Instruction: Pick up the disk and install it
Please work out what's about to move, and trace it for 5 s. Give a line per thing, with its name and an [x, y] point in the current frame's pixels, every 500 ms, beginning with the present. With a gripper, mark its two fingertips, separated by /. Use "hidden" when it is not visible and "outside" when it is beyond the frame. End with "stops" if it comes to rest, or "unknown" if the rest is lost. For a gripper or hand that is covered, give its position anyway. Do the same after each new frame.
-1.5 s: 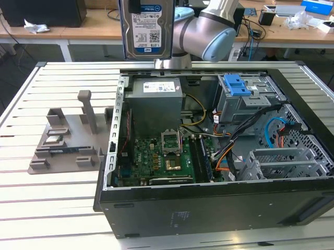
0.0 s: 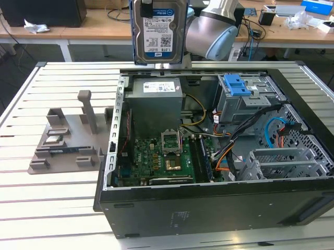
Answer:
hard disk in blue caddy: [159, 27] [163, 29] [167, 30] [171, 31] [176, 31] [181, 31] [186, 32] [191, 32] [196, 32] [198, 34] [199, 35]
black two-finger gripper: [147, 17]/[147, 11] [151, 18]/[151, 13] [155, 19]/[155, 14] [160, 19]/[160, 14] [165, 20]/[165, 15] [170, 20]/[170, 15] [175, 20]/[175, 15] [181, 21]/[180, 15] [186, 21]/[185, 16] [187, 23]/[186, 17] [188, 24]/[187, 19]

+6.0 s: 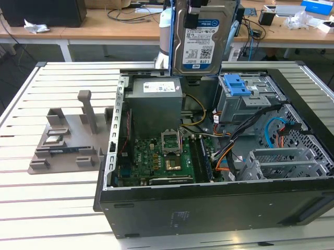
hard disk in blue caddy: [201, 38] [202, 39] [203, 41] [203, 43] [204, 45] [207, 49] [209, 53] [212, 58] [214, 62] [216, 65] [218, 67]
black two-finger gripper: [190, 28]/[189, 22] [191, 29]/[190, 23] [192, 31]/[191, 25] [193, 33]/[192, 27] [194, 35]/[193, 29] [197, 39]/[195, 33] [199, 44]/[197, 37] [201, 48]/[199, 41] [204, 53]/[202, 46] [205, 56]/[203, 49] [206, 58]/[204, 50]

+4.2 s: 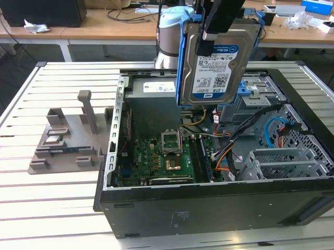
hard disk in blue caddy: [215, 64] [217, 65] [218, 67] [220, 70] [222, 72] [225, 77] [230, 83] [235, 86] [242, 86] [257, 86] [271, 86]
black two-finger gripper: [205, 55]/[202, 47] [206, 57]/[203, 49] [206, 58]/[204, 51] [208, 61]/[206, 54] [210, 64]/[208, 56] [213, 69]/[210, 61] [217, 75]/[214, 67] [222, 79]/[219, 71] [230, 80]/[226, 71] [247, 80]/[243, 71] [263, 80]/[258, 71]

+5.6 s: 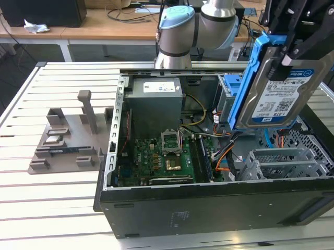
hard disk in blue caddy: [285, 86] [294, 86] [302, 86] [310, 86] [316, 86] [322, 86] [325, 87] [327, 89] [328, 92] [328, 95] [329, 98]
black two-finger gripper: [277, 80]/[271, 71] [287, 80]/[280, 71] [295, 80]/[288, 71] [304, 80]/[296, 71] [311, 80]/[303, 71] [318, 80]/[310, 71] [321, 81]/[313, 73] [322, 84]/[314, 75] [323, 86]/[315, 78] [324, 90]/[315, 81] [324, 93]/[315, 84]

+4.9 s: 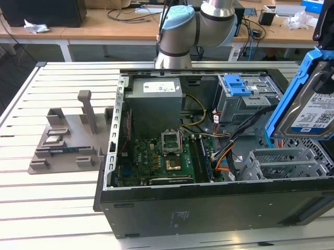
hard disk in blue caddy: [329, 97] [328, 99] [328, 99] [328, 99] [326, 101] [324, 104] [320, 109] [317, 115] [315, 118] [314, 119] [313, 121]
black two-finger gripper: [324, 93]/[316, 84] [323, 94]/[314, 85] [323, 94]/[314, 85] [323, 94]/[314, 85] [321, 96]/[313, 87] [318, 100]/[311, 91] [316, 106]/[308, 97] [313, 112]/[306, 102] [311, 114]/[304, 105] [310, 116]/[303, 107] [309, 117]/[302, 108]

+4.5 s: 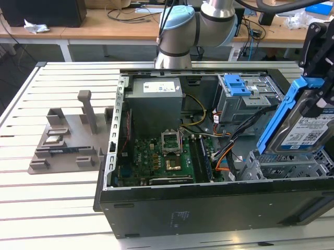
hard disk in blue caddy: [314, 119] [313, 121] [312, 122] [311, 123] [309, 125] [308, 127] [306, 129] [304, 132] [299, 137] [292, 147] [284, 156]
black two-finger gripper: [310, 116]/[303, 107] [309, 117]/[302, 108] [308, 119]/[300, 109] [306, 120]/[299, 111] [305, 122]/[298, 112] [304, 124]/[297, 115] [303, 126]/[296, 117] [302, 130]/[295, 120] [300, 132]/[293, 122] [299, 134]/[292, 122] [299, 136]/[290, 121]

